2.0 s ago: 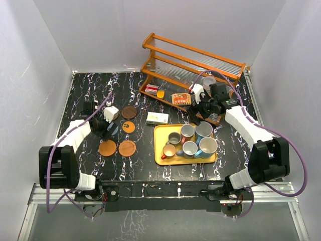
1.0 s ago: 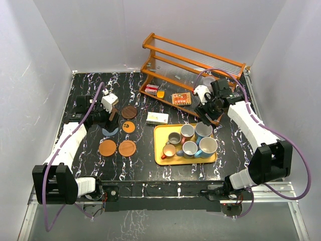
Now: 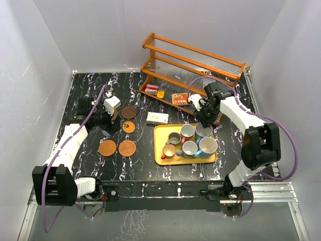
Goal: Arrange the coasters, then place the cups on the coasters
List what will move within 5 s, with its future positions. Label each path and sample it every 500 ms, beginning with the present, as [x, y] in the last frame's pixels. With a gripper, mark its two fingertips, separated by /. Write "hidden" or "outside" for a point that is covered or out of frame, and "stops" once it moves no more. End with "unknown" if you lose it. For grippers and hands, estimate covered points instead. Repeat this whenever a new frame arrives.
blue patterned mug: [203, 131] [204, 130] [203, 111] [175, 105] [168, 104] [166, 106] [165, 107] [147, 103] [120, 98] [108, 102] [108, 105]
robot's left gripper: [110, 118]/[121, 128] [111, 119]/[121, 129] [123, 111]/[132, 123] [147, 103]/[155, 117] [154, 105]/[160, 116] [156, 109]/[159, 114] [156, 111]/[157, 113] [143, 108]/[144, 110] [106, 106]/[108, 107] [102, 109]/[104, 110] [104, 114]/[106, 115]
robot's right gripper: [204, 127]/[206, 125] [208, 125]/[209, 124] [208, 106]/[209, 104] [180, 100]/[181, 99] [172, 99]/[174, 98] [170, 101]/[171, 100] [168, 101]/[172, 99] [174, 93]/[180, 89] [176, 98]/[182, 93] [176, 100]/[187, 89] [176, 102]/[187, 91]

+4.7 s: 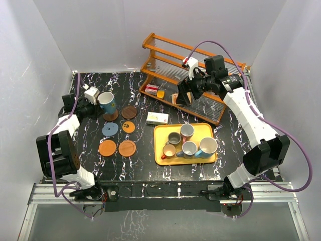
large light blue mug: [207, 148] [207, 148] [207, 148] [207, 148] [207, 148] [207, 148] [207, 148] [207, 148] [207, 144] [206, 139] [206, 133]
robot's left gripper: [103, 110]/[105, 111] [104, 115]/[106, 116] [102, 115]/[104, 116] [103, 114]/[104, 115] [101, 114]/[104, 116] [97, 113]/[104, 118] [86, 102]/[100, 109] [103, 99]/[117, 107] [116, 103]/[128, 112] [118, 103]/[130, 113] [120, 104]/[131, 114]
robot's right gripper: [176, 101]/[187, 90] [176, 102]/[187, 91] [176, 102]/[187, 91] [176, 103]/[186, 92] [176, 104]/[186, 93] [181, 111]/[192, 99] [193, 116]/[205, 103] [207, 133]/[220, 120] [210, 145]/[218, 135] [209, 142]/[211, 139] [212, 132]/[213, 131]

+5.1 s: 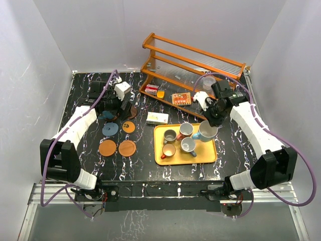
large light blue mug: [206, 132] [198, 117] [183, 109] [172, 110] [167, 110] [163, 109] [156, 107] [142, 102] [130, 98] [131, 102] [131, 104]
slate grey-blue mug: [188, 146] [198, 149] [205, 152] stops
robot's left gripper: [121, 105]/[132, 115] [130, 103]/[140, 115] [143, 103]/[150, 117] [159, 105]/[163, 120] [160, 110]/[162, 117] [159, 113]/[160, 115] [145, 109]/[146, 111] [124, 107]/[125, 108] [123, 103]/[125, 104] [124, 106]/[125, 107] [124, 109]/[126, 110]
robot's right gripper: [212, 125]/[212, 124] [202, 110]/[203, 109] [189, 102]/[190, 101] [176, 104]/[177, 103] [173, 106]/[174, 105] [171, 105]/[174, 103] [168, 104]/[173, 98] [172, 106]/[178, 99] stops

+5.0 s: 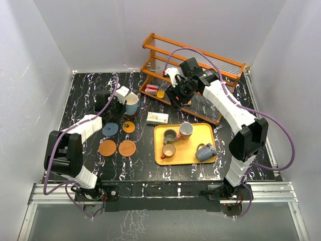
pink mug: [186, 131] [186, 131] [186, 131] [186, 131] [186, 131] [186, 131] [185, 128] [184, 119] [175, 113] [170, 111] [169, 111]
robot's left gripper: [124, 109]/[126, 110] [123, 110]/[125, 111] [122, 110]/[124, 111] [120, 110]/[124, 112] [117, 103]/[126, 110] [117, 106]/[127, 116] [119, 106]/[129, 118] [129, 104]/[138, 117] [152, 105]/[160, 119] [160, 111]/[165, 120] [162, 116]/[162, 117]
robot's right gripper: [173, 108]/[179, 102] [173, 109]/[179, 103] [173, 109]/[179, 103] [173, 109]/[179, 103] [187, 117]/[194, 111] [192, 124]/[198, 118] [190, 127]/[192, 126] [189, 111]/[190, 110] [178, 104]/[179, 104] [173, 107]/[174, 106] [173, 108]/[174, 107]

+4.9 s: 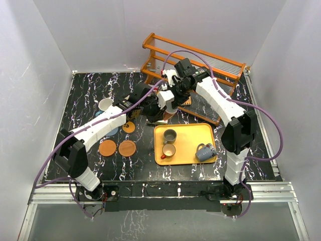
pink mug: [170, 111] [168, 111] [150, 106] [133, 109] [120, 117] [114, 120] [110, 120] [109, 122] stops
robot's left gripper: [162, 116]/[163, 118] [158, 114]/[160, 115] [147, 110]/[148, 112] [124, 110]/[126, 112] [111, 120]/[113, 122] [107, 123]/[109, 124] [104, 124]/[105, 125] [102, 126]/[104, 127] [103, 126]/[105, 127] [103, 127]/[104, 128] [102, 129]/[104, 130]
robot's right gripper: [173, 108]/[174, 107] [170, 110]/[174, 108] [169, 106]/[173, 102] [175, 107]/[179, 103] [182, 114]/[186, 110] [181, 113]/[185, 108] [181, 113]/[185, 109] [180, 114]/[185, 109] stops

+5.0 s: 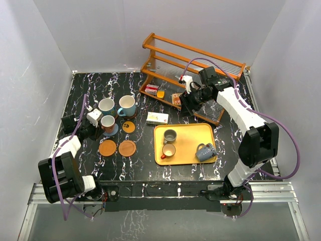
slate grey-blue mug: [205, 153] [205, 153] [205, 153] [205, 153] [205, 153] [204, 150] [201, 145] [199, 140] [199, 138] stops
robot's left gripper: [102, 128]/[104, 130] [101, 130]/[104, 133] [93, 126]/[102, 131] [87, 115]/[101, 121] [102, 115]/[114, 124] [107, 114]/[119, 124] [107, 113]/[119, 124] [107, 112]/[119, 123] [115, 110]/[126, 122] [118, 111]/[128, 123] [118, 111]/[127, 124]
robot's right gripper: [180, 116]/[185, 111] [180, 116]/[185, 111] [191, 124]/[197, 117] [209, 139]/[217, 132] [209, 155]/[215, 148] [202, 150]/[206, 145] [200, 152]/[202, 150] [197, 144]/[198, 143] [200, 134]/[201, 133] [195, 139]/[196, 138] [196, 143]/[197, 139]

